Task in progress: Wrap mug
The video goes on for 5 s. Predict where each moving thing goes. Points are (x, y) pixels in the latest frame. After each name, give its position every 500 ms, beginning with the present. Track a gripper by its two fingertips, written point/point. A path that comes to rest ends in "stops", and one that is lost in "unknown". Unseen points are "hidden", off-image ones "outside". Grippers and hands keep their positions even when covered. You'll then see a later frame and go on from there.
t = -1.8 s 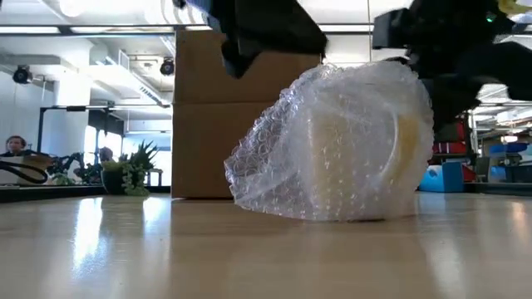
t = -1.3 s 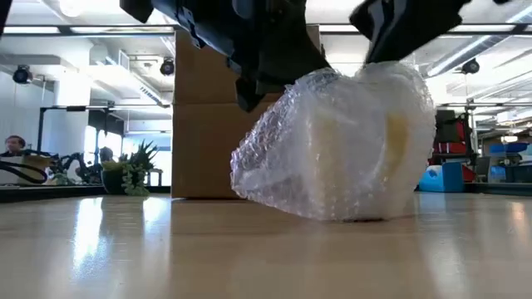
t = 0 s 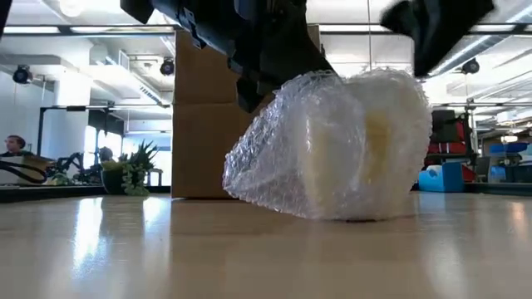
yellow mug: (356, 154) (356, 154) (348, 152) (345, 150) (337, 150) (333, 152) (331, 152) (327, 151) (317, 152) (307, 153) (306, 152)
bubble wrap sheet: (336, 147) (336, 146) (329, 142) (323, 138) (318, 138) (310, 143) (306, 145) (302, 146) (292, 149) (282, 150) (285, 146)
left gripper: (344, 89)/(249, 112) (346, 89)/(250, 110) (346, 89)/(251, 111) (334, 94)/(258, 111) (330, 94)/(256, 110) (332, 88)/(244, 106) (334, 96)/(254, 110) (336, 96)/(253, 110) (318, 99)/(237, 110) (299, 101)/(220, 111) (297, 101)/(220, 111)
right gripper: (418, 76)/(384, 25) (429, 100)/(377, 58) (411, 82)/(368, 55) (384, 69)/(358, 51) (376, 71)/(350, 51) (378, 82)/(348, 57) (372, 85)/(349, 62) (353, 86)/(338, 66) (339, 94)/(327, 72) (326, 98)/(317, 76) (316, 84)/(309, 66)

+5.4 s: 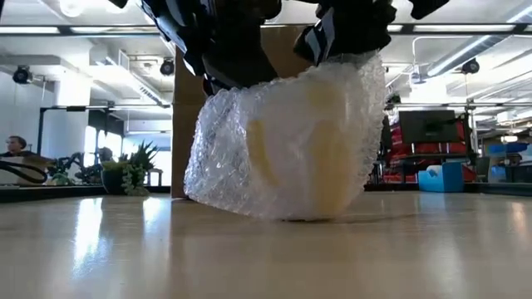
yellow mug: (301, 151) (306, 152) (308, 152) (302, 149) (301, 151) (301, 152) (315, 151) (314, 149) hidden hidden hidden
bubble wrap sheet: (287, 142) (293, 143) (294, 144) (283, 143) (288, 142) (290, 143) (300, 143) (306, 141) hidden hidden hidden
left gripper: (288, 101)/(216, 110) (304, 47)/(227, 77) (313, 82)/(243, 97) (300, 106)/(245, 114) (308, 39)/(240, 69) (314, 75)/(257, 81) (341, 136)/(292, 111) (336, 147)/(306, 121) outside (254, 83)/(233, 76) (250, 135)/(229, 125)
right gripper: (322, 85)/(309, 66) (362, 51)/(342, 28) (440, 95)/(406, 52) (439, 112)/(420, 60) (435, 114)/(421, 63) (434, 117)/(421, 66) (434, 120)/(421, 68) (432, 117)/(420, 66) (426, 111)/(418, 64) (423, 112)/(417, 64) (424, 116)/(419, 67)

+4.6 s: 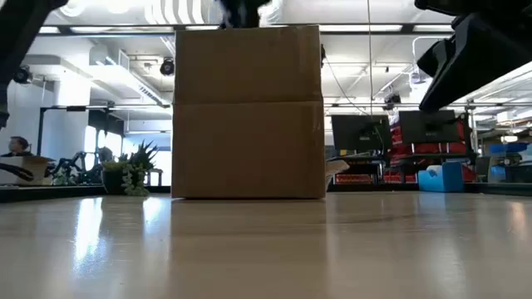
left gripper: (254, 83)/(233, 76) (249, 148)/(229, 137) (258, 145)/(218, 135) outside outside (183, 29)/(166, 32) (160, 63)/(122, 99) (142, 79)/(108, 117) (138, 80)/(104, 120) (138, 87)/(102, 123) (135, 76)/(103, 116)
right gripper: (422, 112)/(417, 65) (425, 117)/(419, 68) (424, 117)/(418, 68) (423, 117)/(418, 68) (421, 117)/(418, 68) (417, 114)/(416, 65) (405, 108)/(409, 57) (384, 96)/(394, 53) (397, 92)/(418, 87) (418, 88)/(445, 114) (423, 80)/(448, 115)

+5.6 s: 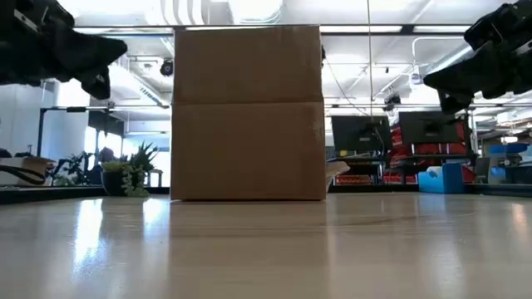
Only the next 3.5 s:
left gripper: (127, 47)/(106, 99) (128, 45)/(105, 99) (130, 48)/(104, 100) (134, 59)/(103, 104) (138, 71)/(102, 108) (140, 84)/(102, 115) (142, 97)/(103, 121) (144, 105)/(104, 125)
right gripper: (424, 80)/(448, 115) (425, 88)/(449, 120) stops

